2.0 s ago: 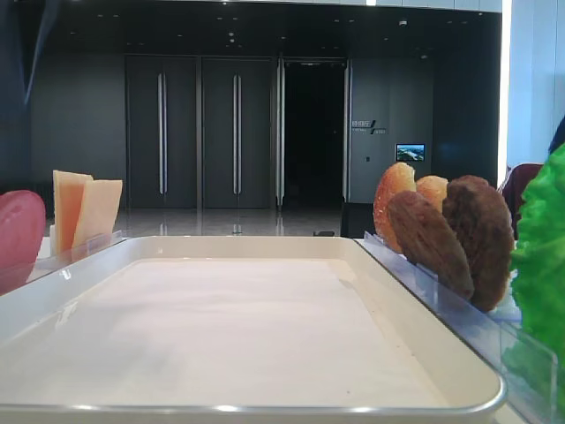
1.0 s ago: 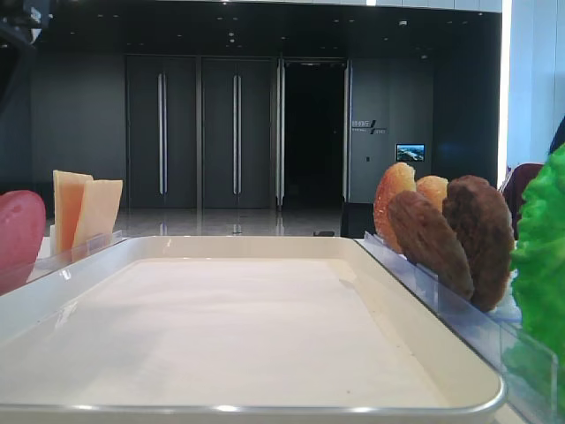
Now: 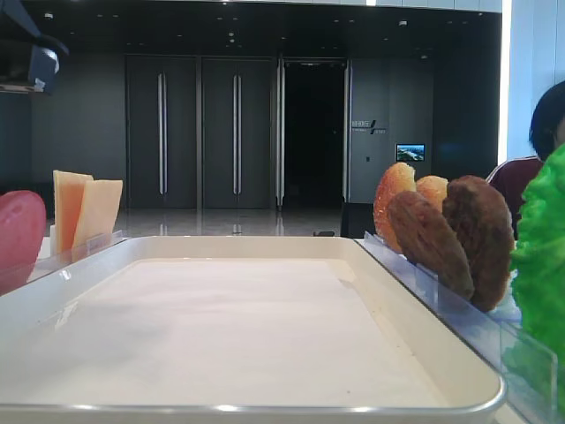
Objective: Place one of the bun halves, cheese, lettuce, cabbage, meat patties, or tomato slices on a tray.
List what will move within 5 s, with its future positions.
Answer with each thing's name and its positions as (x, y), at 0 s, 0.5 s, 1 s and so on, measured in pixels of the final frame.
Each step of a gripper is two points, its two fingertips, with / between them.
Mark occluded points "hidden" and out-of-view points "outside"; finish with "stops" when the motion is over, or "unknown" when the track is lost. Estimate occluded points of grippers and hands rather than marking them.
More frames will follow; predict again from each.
toasted bottom bun half: hidden hidden hidden (121, 109) (171, 175) (221, 244) (218, 286) (209, 308) (200, 328) (190, 348) (189, 351)
black robot gripper: outside outside outside (111, 50)/(79, 87) (157, 124)/(125, 157) (202, 199)/(171, 230) (201, 245)/(171, 274) (180, 210)/(141, 247) (157, 168)/(108, 215) (134, 127)/(75, 182) outside

